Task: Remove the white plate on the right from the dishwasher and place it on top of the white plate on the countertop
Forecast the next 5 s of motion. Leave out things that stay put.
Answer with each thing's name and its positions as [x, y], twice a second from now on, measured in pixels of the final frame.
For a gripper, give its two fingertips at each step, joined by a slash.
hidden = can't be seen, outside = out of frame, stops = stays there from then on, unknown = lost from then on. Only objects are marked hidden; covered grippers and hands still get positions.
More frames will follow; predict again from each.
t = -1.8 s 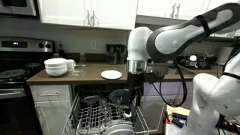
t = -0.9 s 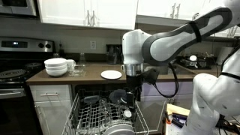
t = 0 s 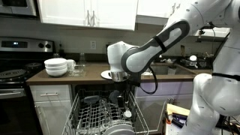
gripper: [127, 101]/[124, 111] [125, 106]/[121, 116] [124, 107]/[121, 118] [122, 109]/[120, 120] [118, 111]/[116, 121] [115, 113]/[114, 123] [114, 117]/[114, 127] [117, 121]/[117, 130] [117, 124]/[117, 128] [117, 122]/[117, 127] [116, 123]/[116, 125]

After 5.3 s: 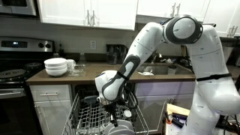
white plate: [119, 130] [119, 130] [120, 127] [121, 123] [122, 120] [123, 116] [123, 112] [121, 108] [120, 103] [120, 101] [119, 98]
gripper: [116, 125]/[116, 126] [116, 125]/[116, 126] [117, 123]/[117, 123] [119, 119]/[119, 119] [120, 115]/[120, 115] [121, 111]/[121, 112] [121, 109]/[121, 110] [119, 106]/[120, 107] [119, 102]/[119, 103] [119, 101]/[119, 102] [118, 99]/[118, 100]

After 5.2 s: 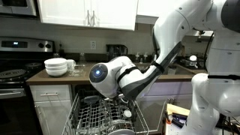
white plate: [119, 97] [117, 93] [116, 91] [116, 90] [117, 89] [116, 88] [116, 84] [116, 80] [116, 79] [114, 75] [114, 73]
gripper: [117, 97]/[117, 98] [116, 93]/[116, 94] [113, 87]/[113, 88] [113, 84]/[113, 85] [114, 85]/[114, 86] [116, 85]/[116, 86] [117, 81]/[117, 82] [116, 79]/[116, 80] [116, 80]/[116, 81] [116, 80]/[116, 81] [116, 76]/[116, 77]

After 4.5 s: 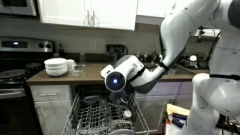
white plate: [114, 75] [114, 73] [114, 72] [113, 72] [113, 71] [113, 72] [112, 72] stops
gripper: [116, 80]/[116, 81] [116, 76]/[116, 77] [114, 74]/[114, 75] [114, 73]/[113, 74] [114, 73]/[114, 73] [114, 73]/[114, 74] [112, 74]/[112, 75] stops

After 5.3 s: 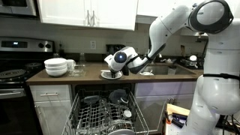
gripper: [112, 72]/[112, 73] [112, 73]/[112, 74] [112, 73]/[112, 74] [112, 73]/[112, 74] [112, 73]/[112, 74] [112, 72]/[112, 74] [113, 72]/[113, 73] [113, 71]/[113, 76] [113, 69]/[112, 78] [111, 70]/[110, 78] [107, 70]/[107, 79]

